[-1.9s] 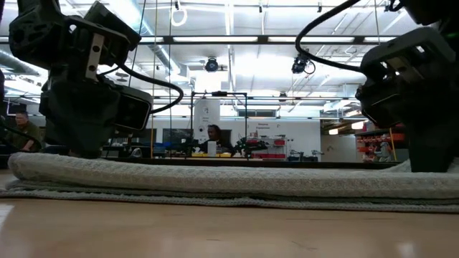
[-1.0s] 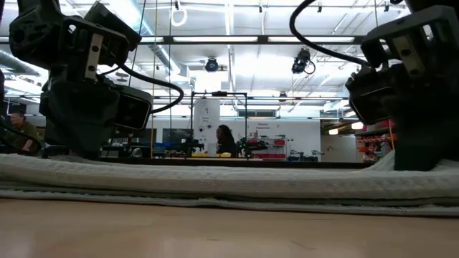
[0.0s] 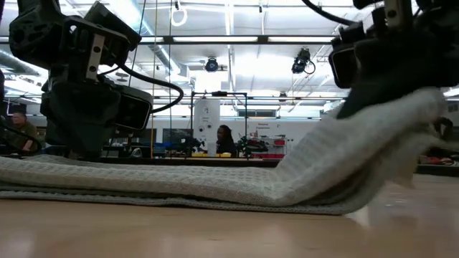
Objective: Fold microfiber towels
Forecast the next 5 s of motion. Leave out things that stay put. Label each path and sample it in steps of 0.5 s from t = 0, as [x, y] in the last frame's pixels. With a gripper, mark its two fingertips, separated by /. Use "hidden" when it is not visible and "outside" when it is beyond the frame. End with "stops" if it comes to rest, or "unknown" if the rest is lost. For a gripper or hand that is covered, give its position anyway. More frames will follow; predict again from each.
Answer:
grey microfiber towel: [229, 176] [191, 176] [167, 174] [159, 171] [146, 167] [133, 163] [111, 156] [99, 155] [96, 155] [94, 157] [91, 159]
robot's left gripper: [87, 179]/[87, 179] [91, 180]/[91, 180] [99, 177]/[99, 177] [169, 96]/[169, 96] [147, 44]/[147, 44] [135, 40]/[135, 40] [131, 39]/[131, 39] [127, 20]/[127, 20] [102, 25]/[102, 25] [91, 23]/[91, 23] [91, 26]/[91, 26]
robot's right gripper: [341, 125]/[342, 127] [288, 98]/[289, 100] [246, 101]/[246, 103] [237, 76]/[237, 78] [217, 62]/[217, 64] [158, 93]/[159, 96] [99, 90]/[100, 92] [78, 99]/[79, 101] [75, 101]/[76, 103] [76, 113]/[77, 115] [71, 128]/[77, 138]

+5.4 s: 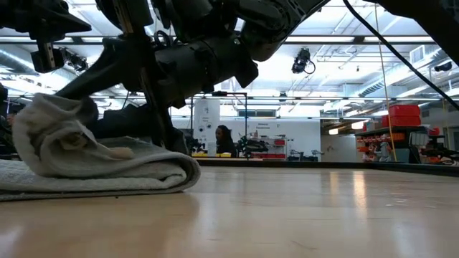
grey microfiber towel: [90, 161] [88, 165] [86, 168] [85, 170] [85, 170] [85, 170] [85, 170] [87, 171] stops
robot's left gripper: [90, 29]/[90, 29] [91, 29]/[91, 29] [84, 49]/[84, 49] [80, 58]/[80, 58] [74, 70]/[74, 70] [7, 83]/[7, 83] outside outside outside outside outside
robot's right gripper: [50, 100]/[69, 133] [43, 88]/[64, 128] [109, 116]/[132, 146] [170, 132]/[190, 155] [212, 136]/[227, 150] [224, 154]/[238, 166] [212, 129]/[225, 148] [196, 130]/[208, 151] [182, 146]/[203, 177] [157, 151]/[181, 187] [161, 165]/[185, 194]

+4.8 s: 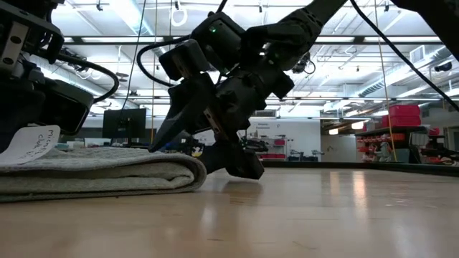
grey microfiber towel: [89, 172] [89, 172] [89, 173] [78, 165] [67, 158] [65, 155] [65, 152] [60, 142] [47, 124] [40, 122] [41, 126]
robot's left gripper: outside outside outside outside outside outside outside outside outside outside [6, 185]/[6, 185]
robot's right gripper: [156, 160]/[182, 192] [163, 168]/[184, 193] [177, 186]/[178, 188] [143, 137]/[144, 138] [115, 99]/[116, 101] [111, 94]/[112, 97] [110, 95]/[111, 97] [104, 82]/[105, 85] [91, 88]/[92, 90] [81, 66]/[81, 69] [74, 62]/[74, 65]

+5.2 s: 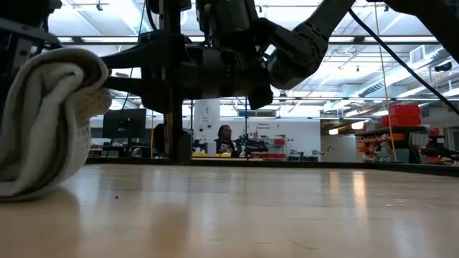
grey microfiber towel: [42, 128] [44, 130] [52, 139] [61, 144] [69, 147] [71, 149] [75, 149] [76, 149] [56, 140] [43, 152] [30, 152]
robot's left gripper: [26, 167]/[26, 167] [50, 100]/[50, 100] [11, 74]/[11, 74] [50, 123]/[50, 123] [89, 157]/[89, 157] [103, 127]/[103, 127] [60, 141]/[60, 141] [74, 21]/[74, 21] [85, 15]/[85, 15] outside outside
robot's right gripper: [72, 67]/[72, 70] [77, 80]/[77, 82] [87, 93]/[87, 95] [86, 92]/[87, 94] [85, 92]/[86, 94] [86, 95]/[86, 97] [94, 100]/[94, 102] [96, 101]/[97, 103] [85, 91]/[86, 93] [50, 126]/[51, 128] [27, 78]/[27, 80]

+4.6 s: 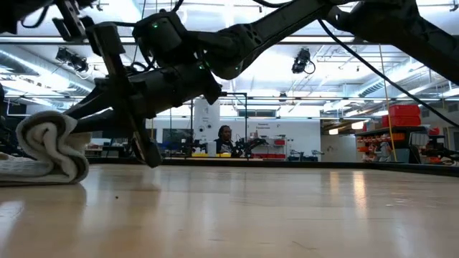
grey microfiber towel: [42, 154] [28, 151] [54, 154] [138, 157] [163, 155] [160, 154] [159, 154] [151, 149] [144, 154] stops
robot's left gripper: outside outside outside outside [82, 30]/[82, 30] [69, 109]/[69, 109] [97, 158]/[97, 158] [101, 170]/[101, 170] stops
robot's right gripper: [51, 125]/[52, 127] [26, 89]/[26, 91] [84, 149]/[85, 151] [181, 149]/[182, 149] [193, 138]/[194, 138] [186, 134]/[187, 135] [187, 132]/[188, 133] [174, 119]/[175, 120] [151, 132]/[152, 133] [138, 135]/[145, 142] [130, 117]/[141, 135]

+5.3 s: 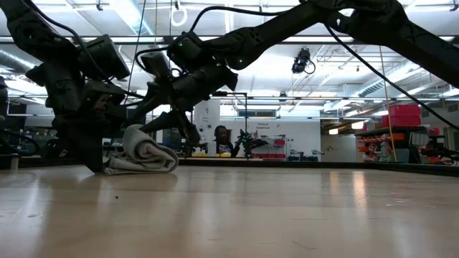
grey microfiber towel: [142, 154] [142, 155] [140, 157] [136, 159] [137, 156] [141, 156] [139, 158] [141, 162] stops
robot's left gripper: [100, 170]/[100, 170] [92, 172]/[92, 172] [81, 150]/[81, 150] [91, 136]/[91, 136] [90, 135]/[90, 135] [89, 135]/[89, 135] [89, 136]/[89, 136] [90, 134]/[90, 134] [96, 127]/[96, 127] [100, 138]/[101, 137] [113, 164]/[113, 163]
robot's right gripper: [128, 118]/[136, 131] [133, 121]/[133, 122] [142, 128]/[142, 128] [126, 157]/[126, 157] [139, 120]/[141, 123] [163, 134]/[163, 134] [140, 134]/[140, 134] [144, 127]/[144, 127] [219, 153]/[219, 153] [208, 125]/[215, 138] [180, 95]/[185, 113]

